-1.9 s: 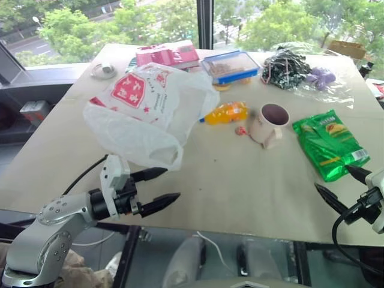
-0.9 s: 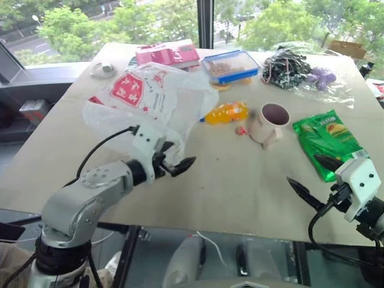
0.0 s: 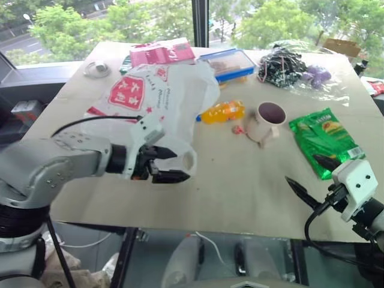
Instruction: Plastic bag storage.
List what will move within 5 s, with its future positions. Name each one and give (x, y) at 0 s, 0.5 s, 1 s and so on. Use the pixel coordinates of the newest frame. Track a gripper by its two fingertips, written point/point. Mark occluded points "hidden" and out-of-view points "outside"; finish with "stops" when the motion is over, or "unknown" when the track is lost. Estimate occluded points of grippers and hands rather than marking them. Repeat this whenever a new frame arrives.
white plastic bag with red print: (154, 114) (155, 117) (161, 116) (158, 117) (157, 117) (152, 115) (153, 112) (142, 105) (134, 103) (135, 106) (137, 109)
pale pink mug: (266, 124) (268, 124) (273, 125) (271, 124) (271, 124) (271, 124) (271, 124) (265, 121) (263, 119) (265, 115) (265, 115)
orange soda bottle: (223, 112) (224, 112) (230, 113) (227, 112) (226, 112) (226, 112) (226, 112) (220, 111) (216, 111) stops
green snack packet: (326, 143) (328, 143) (333, 146) (331, 144) (331, 143) (331, 143) (331, 143) (324, 139) (319, 137) stops
left gripper: (178, 155)/(191, 176) (175, 167)/(190, 185) (181, 108)/(203, 122) (169, 106)/(196, 122) (164, 111)/(189, 128) (151, 107)/(173, 124) (155, 99)/(160, 104) (142, 85)/(143, 87) (131, 81)/(133, 83) (131, 83)/(132, 85) (134, 86)/(135, 88)
right gripper: (284, 176)/(312, 155) (283, 172)/(310, 151) (276, 169)/(302, 148) (278, 167)/(305, 144) (280, 166)/(306, 143) (276, 165)/(303, 143) (260, 151)/(284, 126) (229, 136)/(249, 111) (219, 135)/(239, 114) (223, 133)/(239, 121) (221, 126)/(224, 123)

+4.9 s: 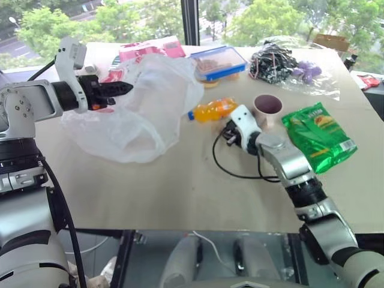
white plastic bag with red print: (136, 109) (141, 112) (144, 115) (143, 114) (142, 114) (141, 115) (140, 115) (136, 114) stops
red lollipop: hidden hidden (171, 114) (170, 120) (170, 124) (169, 125) (167, 125) stops
pale pink mug: (265, 115) (265, 115) (264, 115) (263, 115) (265, 114) (223, 113) (178, 110) (160, 113) (142, 117) (135, 120) (134, 122)
orange soda bottle: (215, 110) (215, 110) (214, 110) (214, 110) (214, 110) (213, 110) (212, 110) (211, 111) (210, 111) (209, 112) (212, 123)
left gripper: (133, 85)/(134, 87) (139, 87)/(139, 90) (139, 91)/(140, 93) (139, 89)/(140, 91) (139, 87)/(140, 89) (142, 88)/(143, 90) (141, 87)/(142, 90) (130, 82)/(131, 85) (119, 77)/(120, 79) stops
right gripper: (231, 128)/(235, 125) (179, 117)/(184, 112) (183, 113)/(199, 98) (231, 117)/(256, 106) (263, 123)/(276, 120) (231, 127)/(239, 122) (198, 123)/(207, 113) (206, 121)/(213, 104) (214, 119)/(220, 94) (214, 122)/(220, 95) (219, 133)/(224, 109)

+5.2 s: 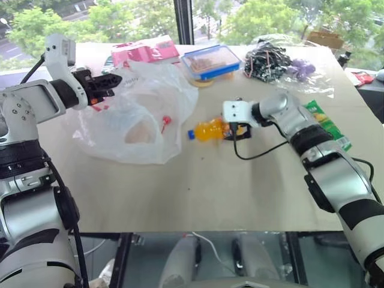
white plastic bag with red print: (135, 113) (137, 113) (141, 111) (146, 114) (149, 118) (152, 117) (156, 116) (156, 116) (154, 117) (152, 117) (151, 118)
red lollipop: (165, 124) (164, 125) (167, 125) hidden hidden hidden (188, 123) (187, 123) (186, 124) (185, 124) hidden
orange soda bottle: (215, 130) (212, 128) (203, 128) (183, 122) (162, 117) (163, 125) (161, 134) (160, 134) (159, 135) stops
green snack packet: (313, 134) (312, 134) (317, 136) (317, 136) (316, 136) (320, 138) (322, 139) (320, 138) (304, 134) (270, 127) (232, 123)
left gripper: (121, 77)/(122, 79) (127, 74)/(128, 77) (142, 76)/(143, 78) (163, 91)/(164, 93) (164, 97)/(165, 99) (161, 92)/(162, 95) (165, 88)/(165, 90) (165, 87)/(166, 89) (162, 86)/(163, 88) (162, 87)/(163, 90) (162, 93)/(163, 95)
right gripper: (224, 139)/(227, 116) (220, 137)/(224, 116) (208, 143)/(216, 118) (185, 135)/(195, 116) (161, 121)/(174, 100) (210, 119)/(231, 100) (296, 141)/(324, 134) (319, 158)/(338, 156) (306, 156)/(312, 154) (279, 147)/(282, 146) (246, 141)/(249, 139)

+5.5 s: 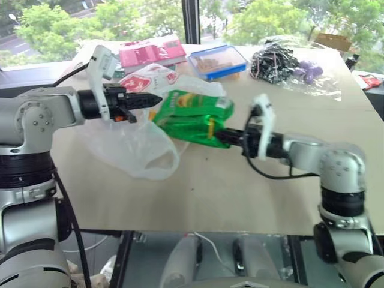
white plastic bag with red print: (149, 119) (146, 118) (143, 119) (143, 119) (145, 118) (147, 116) (151, 112) (166, 104) (199, 101) (233, 97) (252, 103)
red lollipop: hidden hidden (183, 125) (183, 125) (180, 123) (171, 115) (174, 113) (176, 109) hidden hidden hidden
orange soda bottle: (155, 132) (156, 131) (157, 130) (158, 130) (157, 131) (156, 132) (160, 131) hidden hidden (244, 106) (249, 110)
green snack packet: (194, 118) (167, 114) (153, 108) (150, 106) (152, 105) (152, 106) (155, 104) (164, 102) (200, 100) (236, 99) (251, 102)
left gripper: (161, 98)/(163, 100) (164, 90)/(164, 93) (159, 85)/(159, 87) (158, 83)/(160, 86) (149, 96)/(157, 102) (141, 156)/(147, 165) (172, 135)/(182, 141) (176, 86)/(178, 89) (197, 83)/(198, 85) (217, 79)/(219, 81) (211, 100)/(214, 104)
right gripper: (214, 134)/(217, 131) (195, 122)/(201, 114) (195, 107)/(207, 94) (207, 105)/(216, 93) (207, 96)/(210, 94) (210, 93)/(213, 92) (213, 87)/(216, 85) (226, 68)/(229, 66) (247, 81)/(249, 79) (267, 94)/(270, 92) (277, 129)/(303, 113)

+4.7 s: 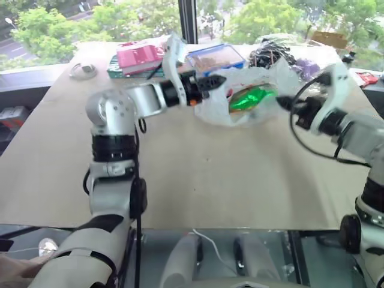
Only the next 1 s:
white plastic bag with red print: (246, 96) (257, 105) (268, 113)
orange soda bottle: (244, 106) (252, 112) (262, 118)
green snack packet: (250, 98) (254, 104) (263, 109)
left gripper: (226, 77)/(227, 80) (195, 111)/(201, 116) (155, 136)/(166, 146)
right gripper: (275, 100)/(278, 97) (287, 142)/(313, 124) (312, 174)/(340, 154)

